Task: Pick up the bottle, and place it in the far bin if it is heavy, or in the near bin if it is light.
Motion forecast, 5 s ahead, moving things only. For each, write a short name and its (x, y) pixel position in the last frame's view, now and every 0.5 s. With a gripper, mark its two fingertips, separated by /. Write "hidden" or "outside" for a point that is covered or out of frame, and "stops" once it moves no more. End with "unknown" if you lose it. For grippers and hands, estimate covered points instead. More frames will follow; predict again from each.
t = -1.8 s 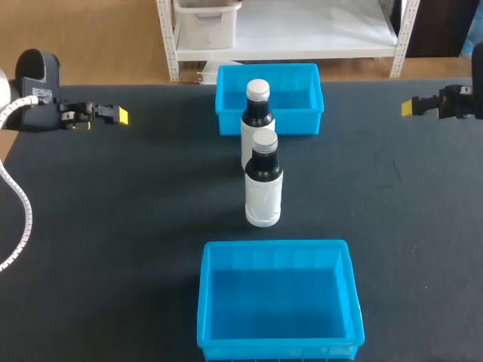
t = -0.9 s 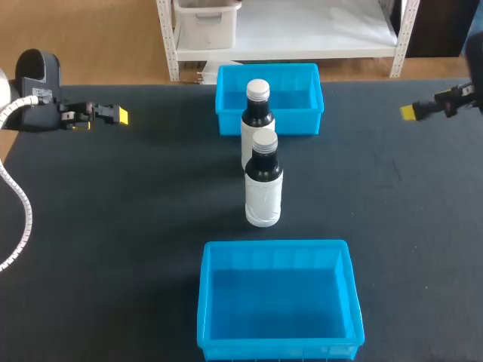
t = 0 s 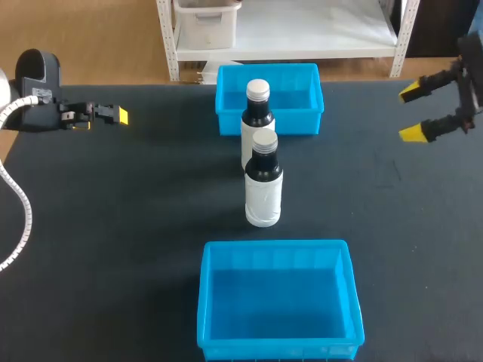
dark bottle with white label and cap: (263, 179) (263, 179) (263, 179) (263, 179) (263, 179) (263, 179) (263, 179) (263, 179) (263, 180) (281, 159) (305, 145)
robot's right gripper: (403, 133)/(403, 99) (360, 151)/(352, 116) (321, 169)/(316, 132) (294, 174)/(289, 138) (276, 179)/(274, 144) (262, 178)/(260, 145) (259, 177)/(258, 144) (258, 171)/(257, 149) (257, 166)/(257, 150) (269, 146)/(268, 128) (299, 129)/(298, 111)

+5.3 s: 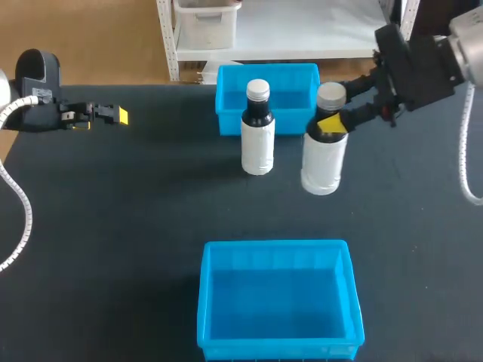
dark bottle with white label and cap: (325, 141) (368, 130) (397, 124) (392, 102) (377, 76) (327, 55) (278, 48) (254, 58) (243, 69) (241, 73) (242, 75)
robot's right gripper: (320, 125)/(319, 108) (364, 114)/(364, 97) (399, 107)/(398, 90) (410, 90)/(409, 74) (377, 60)/(376, 45) (322, 34)/(323, 21) (271, 30)/(274, 19) (245, 42)/(247, 31) (233, 53)/(237, 42) (235, 59)/(239, 48) (235, 63)/(240, 52)

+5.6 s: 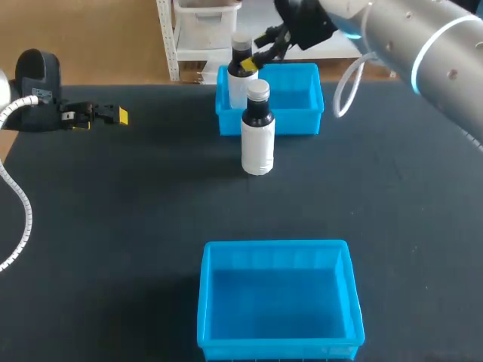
dark bottle with white label and cap: (257, 129) (257, 129) (257, 129) (257, 129) (257, 129) (257, 129) (262, 126) (286, 112) (310, 97) (332, 84) (345, 74)
robot's right gripper: (244, 66)/(256, 45) (298, 68)/(302, 48) (302, 93)/(297, 72) (282, 121)/(275, 98) (259, 121)/(258, 93) (252, 120)/(251, 94) (251, 112)/(251, 100) (264, 99)/(264, 87) (298, 80)/(299, 67) (331, 65)/(332, 52) (342, 56)/(343, 44)

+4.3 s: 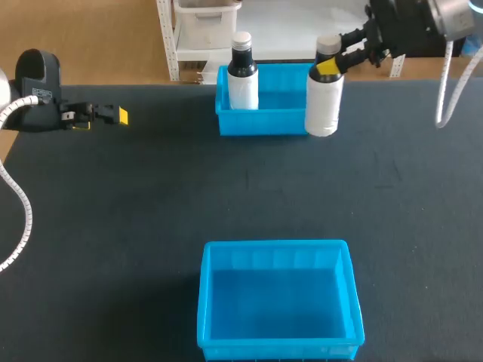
dark bottle with white label and cap: (325, 88) (343, 79) (339, 66) (328, 59) (327, 87) (327, 125) (328, 163) (295, 200) (253, 236) (244, 250) (242, 259)
robot's right gripper: (319, 69)/(320, 56) (342, 59)/(342, 47) (335, 48)/(336, 36) (320, 37)/(320, 24) (312, 63)/(310, 49) (328, 100)/(323, 84) (330, 147)/(323, 128) (289, 185)/(283, 162) (241, 228)/(235, 205) (232, 236)/(227, 215) (234, 248)/(229, 226)

